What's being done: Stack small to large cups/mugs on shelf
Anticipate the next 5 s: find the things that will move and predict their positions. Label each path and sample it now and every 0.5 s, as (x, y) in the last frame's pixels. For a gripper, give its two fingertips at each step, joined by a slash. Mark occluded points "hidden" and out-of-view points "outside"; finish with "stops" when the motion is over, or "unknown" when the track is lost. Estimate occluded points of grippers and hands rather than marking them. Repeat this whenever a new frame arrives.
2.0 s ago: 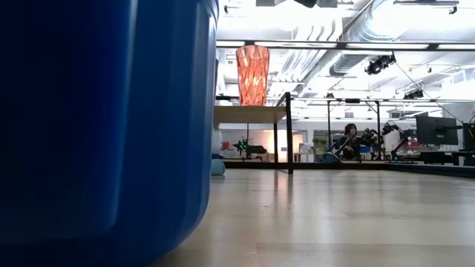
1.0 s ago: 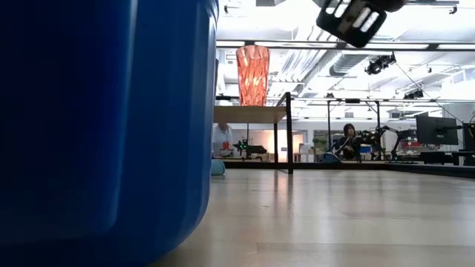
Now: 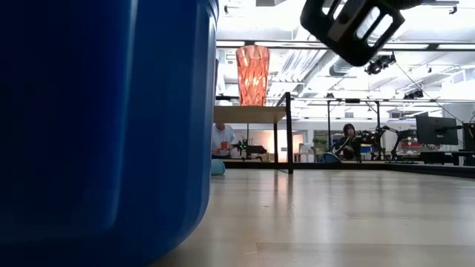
blue mug: (102, 126) (102, 126) (102, 126) (97, 127) (45, 133) (29, 122) (78, 130) (105, 136) (123, 140) stops
robot's left gripper: outside outside outside outside outside outside outside (98, 107)/(99, 103) (36, 74)/(36, 68) (50, 56)/(58, 35) (49, 92)/(77, 55)
robot's right gripper: outside outside/(262, 11) outside outside outside/(24, 13) (45, 25)/(64, 77) (52, 32)/(69, 79) (86, 86)/(96, 112) outside/(106, 35) outside outside

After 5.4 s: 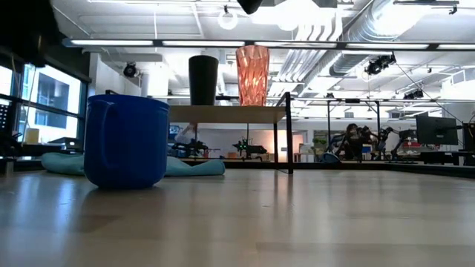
blue mug: (126, 141) (126, 141) (126, 141) (126, 141) (126, 141) (126, 141) (125, 140) (121, 137) (101, 119) (111, 98) (129, 76)
robot's left gripper: (40, 40)/(56, 12) (116, 55)/(122, 43) (145, 64)/(141, 46) (146, 79)/(136, 65) (151, 93)/(145, 85) (153, 89)/(151, 86) (149, 101)/(145, 97) (147, 106)/(145, 104) (133, 95)/(133, 95) (142, 41)/(142, 41) (147, 31)/(147, 31)

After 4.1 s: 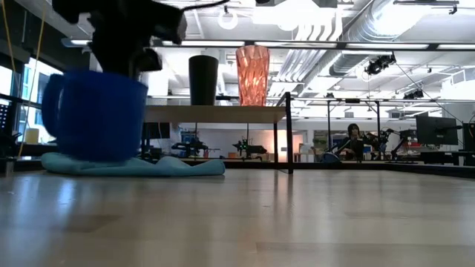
blue mug: (96, 116) (115, 93) (133, 71) (143, 76) (150, 83) (157, 83) (163, 82) (160, 83) (157, 86) stops
robot's left gripper: (127, 85)/(127, 85) (143, 32)/(143, 32) (145, 37)/(145, 37) (146, 54)/(146, 54) (153, 62)/(153, 62) (160, 59)/(160, 59) (163, 64)/(163, 64) (161, 64)/(161, 64) (159, 70)/(159, 70) stops

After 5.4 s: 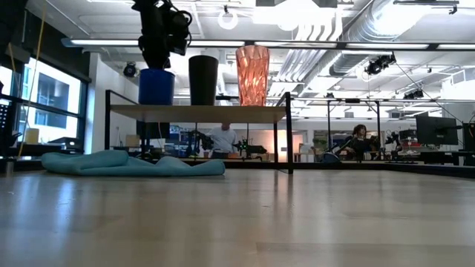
robot's left gripper: (159, 75)/(159, 75) (158, 78)/(158, 77) (160, 77)/(160, 76) (161, 76)/(160, 76) (160, 77)/(160, 75) (159, 73)/(159, 71) (158, 66)/(158, 64) (161, 54)/(160, 52) (167, 34)/(167, 33) (165, 42)/(166, 39) (169, 34)/(169, 31)

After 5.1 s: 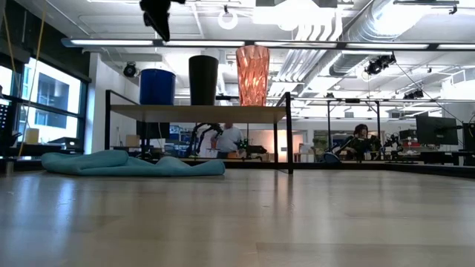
robot's left gripper: (167, 30)/(168, 27) outside outside outside outside outside outside outside outside outside outside

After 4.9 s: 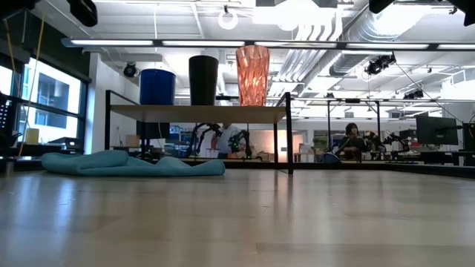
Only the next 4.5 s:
robot's left gripper: outside outside outside outside outside (119, 37)/(112, 27) (122, 46)/(118, 37) (122, 44)/(117, 36) (121, 40)/(115, 33) (121, 34)/(115, 27)
robot's right gripper: outside outside outside outside outside outside outside outside outside/(392, 8) outside/(386, 3)

